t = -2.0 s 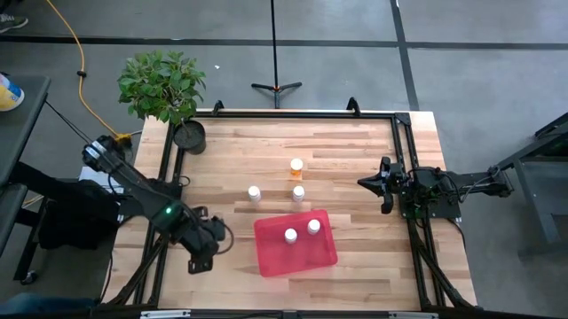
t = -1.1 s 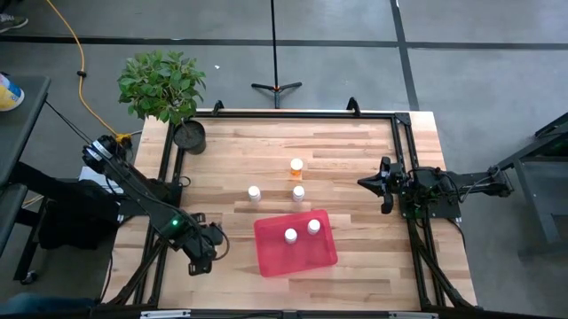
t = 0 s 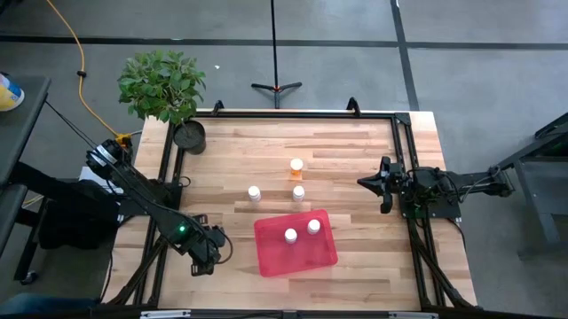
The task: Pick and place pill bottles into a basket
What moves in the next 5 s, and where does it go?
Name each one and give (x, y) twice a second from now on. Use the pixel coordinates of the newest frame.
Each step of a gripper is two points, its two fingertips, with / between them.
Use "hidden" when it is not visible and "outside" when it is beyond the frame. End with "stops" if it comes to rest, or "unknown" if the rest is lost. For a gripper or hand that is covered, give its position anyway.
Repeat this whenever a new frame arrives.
white pill bottle: hidden hidden hidden hidden hidden (246, 230) (261, 226) (267, 231) hidden hidden hidden
robot's left gripper: (208, 241)/(209, 257) (210, 240)/(211, 255) (212, 244)/(213, 256) (213, 247)/(214, 259) (223, 239)/(223, 252) (246, 221)/(247, 234) (264, 216)/(264, 228) (271, 225)/(272, 237) (271, 228)/(271, 240) stops

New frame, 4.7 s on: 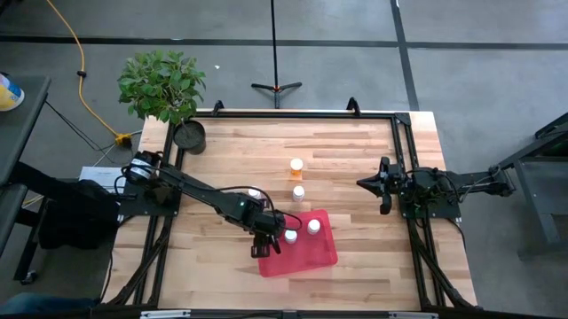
robot's left gripper: (270, 227)/(270, 241) (269, 228)/(270, 242) (271, 222)/(272, 237) (260, 193)/(262, 208) (256, 186)/(255, 200) (250, 183)/(248, 196) (256, 184)/(255, 197) (253, 188)/(251, 201) (250, 189)/(247, 201) (253, 182)/(248, 203) (250, 184)/(245, 203)

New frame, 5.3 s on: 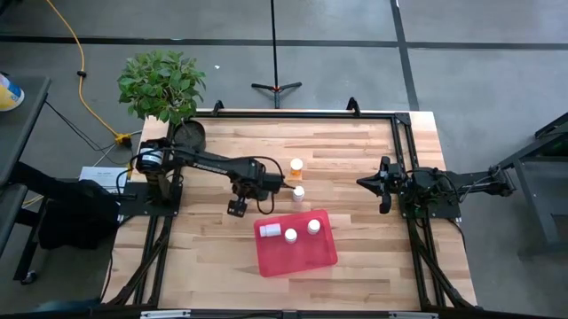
robot's left gripper: (243, 186)/(238, 205) (248, 186)/(243, 205) (250, 188)/(246, 203) (248, 188)/(244, 202) (247, 189)/(244, 201) (242, 187)/(239, 198) (257, 188)/(255, 200) (271, 206)/(268, 220) (273, 225)/(270, 239) (271, 238)/(268, 252) (272, 238)/(268, 251)

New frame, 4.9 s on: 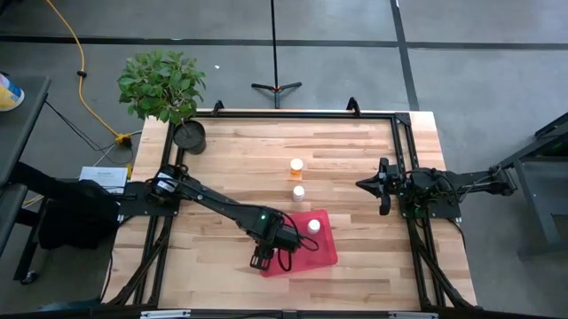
robot's left gripper: (272, 238)/(268, 251) (272, 238)/(268, 252) (272, 235)/(269, 248) (271, 236)/(268, 249) (269, 231)/(263, 250) (277, 224)/(271, 244) (291, 214)/(289, 232) (300, 195)/(299, 212) (302, 178)/(303, 194) (305, 180)/(304, 197) (301, 179)/(300, 199)

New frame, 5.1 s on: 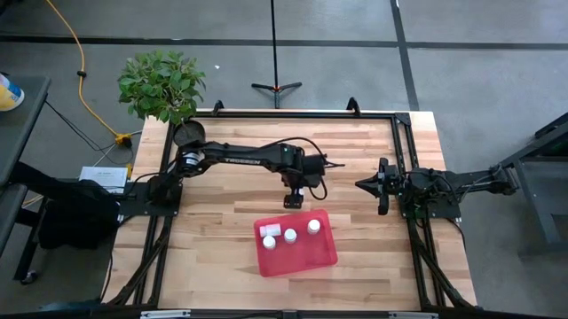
robot's left gripper: (299, 180)/(298, 200) (299, 181)/(298, 202) (301, 182)/(300, 202) (301, 186)/(301, 206) (300, 188)/(299, 207) (300, 187)/(299, 207) (300, 188)/(300, 207) (300, 191)/(300, 205) (299, 192)/(299, 203) stops

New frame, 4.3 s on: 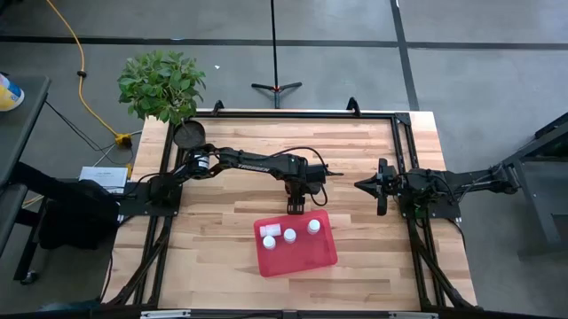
robot's left gripper: (299, 192)/(299, 203) (298, 192)/(299, 203) (292, 193)/(292, 203) (298, 189)/(298, 199) (298, 188)/(298, 199) (301, 190)/(301, 202) (305, 200)/(304, 212) (303, 214)/(302, 227) (300, 225)/(299, 238) (293, 238)/(292, 251) (290, 246)/(289, 260)

